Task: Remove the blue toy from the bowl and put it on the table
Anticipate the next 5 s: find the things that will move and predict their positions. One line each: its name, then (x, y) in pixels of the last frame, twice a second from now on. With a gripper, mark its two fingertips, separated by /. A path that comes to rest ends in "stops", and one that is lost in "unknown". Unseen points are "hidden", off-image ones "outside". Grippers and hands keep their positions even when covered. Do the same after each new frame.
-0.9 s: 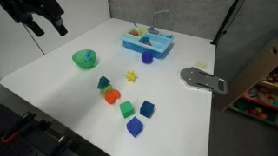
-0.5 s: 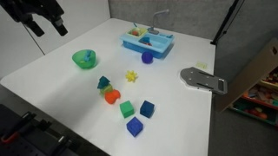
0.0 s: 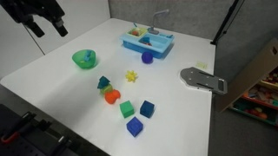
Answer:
gripper: (64, 37)/(43, 38) (69, 29)/(48, 30) (72, 25)/(52, 26) (77, 26)/(59, 26) (81, 32)/(65, 31) (81, 33)/(65, 32) (81, 36)/(65, 35) (87, 45)/(72, 43) (91, 53)/(77, 51) (93, 56)/(80, 54) (91, 55)/(79, 54)

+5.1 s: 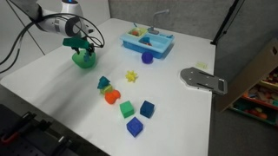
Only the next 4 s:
blue toy figure: (87, 55) (86, 55) (85, 46) (90, 42) (105, 52) (114, 67) (114, 78) (113, 80) (113, 80)
gripper: (91, 56)/(79, 54) (88, 56)/(84, 55) (87, 46)/(84, 46) (91, 36)/(88, 36) (109, 46)/(106, 46) (117, 66)/(114, 65) (117, 66)/(105, 62) (107, 56)/(92, 51) (92, 44)/(76, 38)

